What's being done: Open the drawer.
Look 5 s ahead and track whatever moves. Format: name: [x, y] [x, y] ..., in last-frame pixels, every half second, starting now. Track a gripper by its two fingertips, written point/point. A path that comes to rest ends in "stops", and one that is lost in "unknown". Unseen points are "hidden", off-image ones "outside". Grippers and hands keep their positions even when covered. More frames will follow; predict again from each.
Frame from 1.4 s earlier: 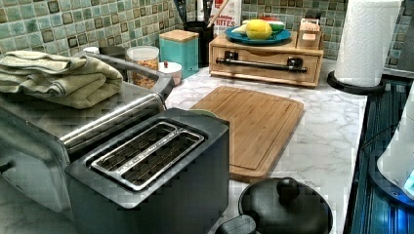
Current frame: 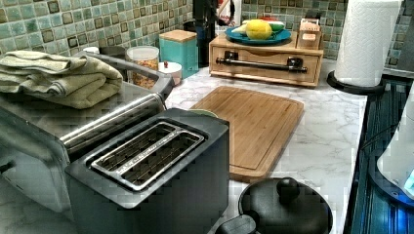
wooden drawer with black handle: [265, 63] [265, 63] [265, 63] [265, 63] [265, 63] [265, 63] [265, 63] [265, 63] [265, 65] [261, 70] [256, 79]
black robot gripper: [201, 43]/[212, 36] [215, 45]/[226, 37] [230, 48]/[241, 38] [237, 52]/[247, 41] [241, 58]/[250, 47] [243, 68]/[252, 56] [244, 78]/[253, 65] [245, 80]/[255, 67] [243, 82]/[255, 70] [237, 91]/[251, 79] [231, 105]/[243, 92]

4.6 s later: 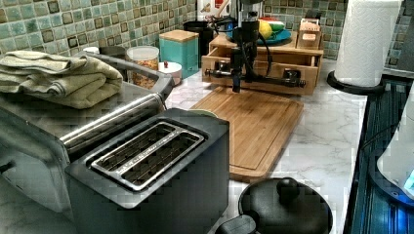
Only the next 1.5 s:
wooden drawer with black handle: [261, 71] [255, 79] stops
black robot gripper: [236, 92]/[250, 80] [231, 105]/[243, 92] stops

